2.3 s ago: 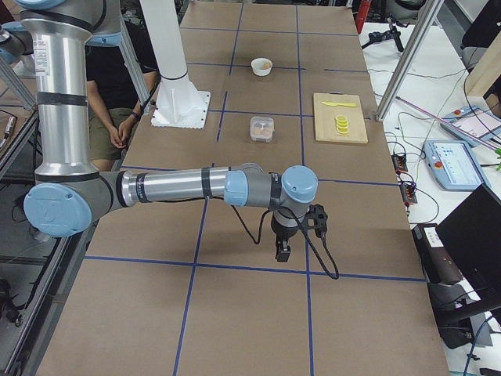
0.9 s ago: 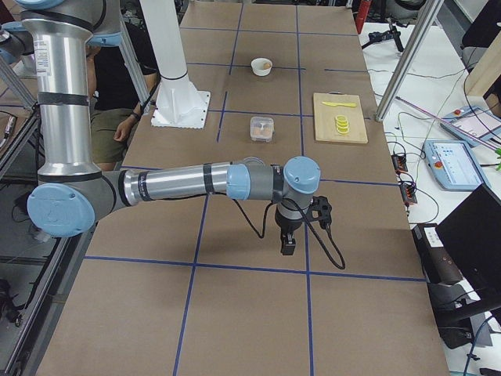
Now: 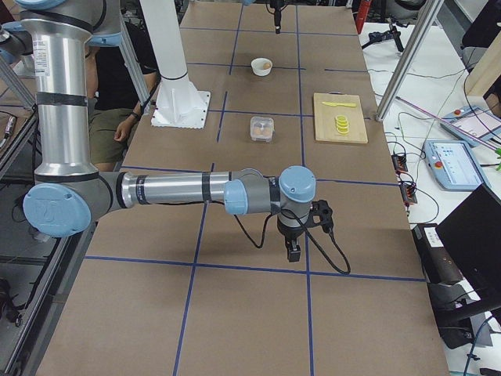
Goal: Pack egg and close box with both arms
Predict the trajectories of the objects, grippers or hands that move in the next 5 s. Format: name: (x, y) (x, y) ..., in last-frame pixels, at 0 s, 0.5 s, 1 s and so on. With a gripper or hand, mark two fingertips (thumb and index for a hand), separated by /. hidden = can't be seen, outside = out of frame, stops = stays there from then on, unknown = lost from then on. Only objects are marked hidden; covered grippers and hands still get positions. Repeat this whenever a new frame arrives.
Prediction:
robot's left gripper: (279, 31)/(278, 35) (267, 47)/(267, 52) (263, 56)/(263, 63) (264, 62)/(264, 69) (265, 62)/(265, 69) (263, 63)/(264, 70) (262, 64)/(262, 71) stops
robot's right gripper: (285, 230)/(291, 257) (287, 224)/(291, 251) (288, 221)/(292, 248) (289, 221)/(292, 247) (289, 219)/(293, 245) stops

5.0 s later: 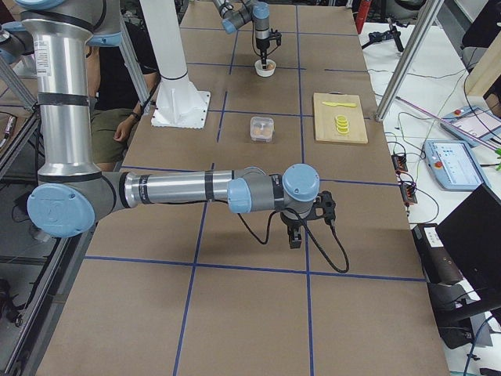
brown egg: (268, 67) (269, 67) (269, 67) (269, 66) (270, 66) (271, 65) (272, 65) (273, 57) (273, 68) (272, 86) (272, 103)
hand on the left: outside outside (115, 68)/(118, 74) (119, 126)/(119, 132) (121, 144)/(121, 150) (123, 145)/(123, 152) (125, 146)/(124, 153) (122, 140)/(121, 147) stops
robot's left gripper: (263, 68)/(263, 71) (263, 68)/(263, 71) (264, 65)/(264, 73) (265, 66)/(266, 74) (268, 67)/(268, 74) (269, 68)/(269, 74) (270, 66)/(270, 72) (268, 59)/(269, 65) (274, 59)/(274, 64) (272, 88)/(274, 91) (265, 113)/(267, 114)

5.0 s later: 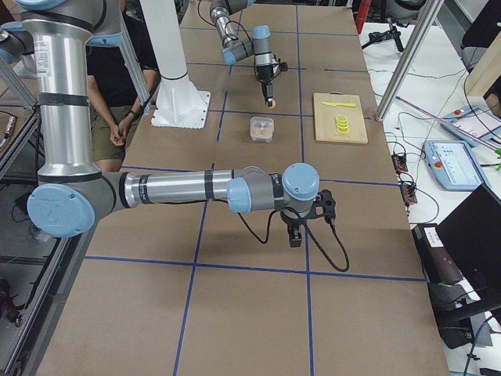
brown egg: (272, 103) (270, 111) (268, 118) (267, 123) (267, 125) (268, 126) hidden hidden hidden hidden (268, 126)
robot's left gripper: (265, 112)/(267, 114) (264, 122)/(267, 124) (264, 122)/(266, 124) (263, 116)/(266, 119) (266, 95)/(269, 99) (278, 70)/(280, 76) (297, 40)/(297, 47) (305, 21)/(304, 30) (306, 18)/(305, 27) (306, 18)/(303, 27) (302, 21)/(299, 30)
robot's right gripper: (289, 214)/(292, 240) (288, 214)/(292, 241) (288, 214)/(291, 241) (289, 213)/(293, 240) (296, 197)/(298, 224) (291, 183)/(292, 206) (274, 174)/(274, 177) (265, 153)/(265, 153) (261, 135)/(261, 135) (263, 114)/(263, 114) (264, 98)/(264, 98)

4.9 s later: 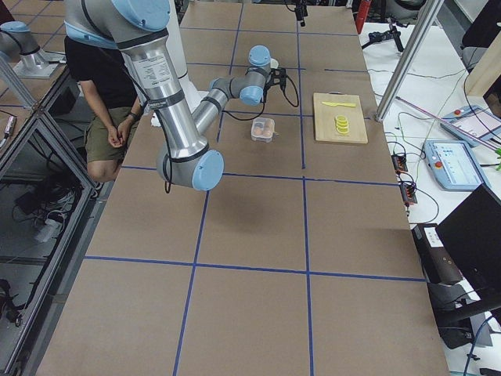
robot's left gripper: (304, 19)/(301, 28) (301, 16)/(297, 24) (304, 5)/(300, 13) outside/(298, 3) outside/(292, 0) outside/(290, 5) outside/(287, 4) outside stops
robot's right gripper: (263, 100)/(263, 100) (272, 94)/(272, 101) (290, 112)/(293, 128) (287, 169)/(294, 189) (282, 218)/(292, 243) (282, 238)/(291, 264) (284, 240)/(290, 267) (284, 239)/(288, 267) (285, 238)/(287, 266) (278, 237)/(278, 265) (278, 237)/(278, 265)

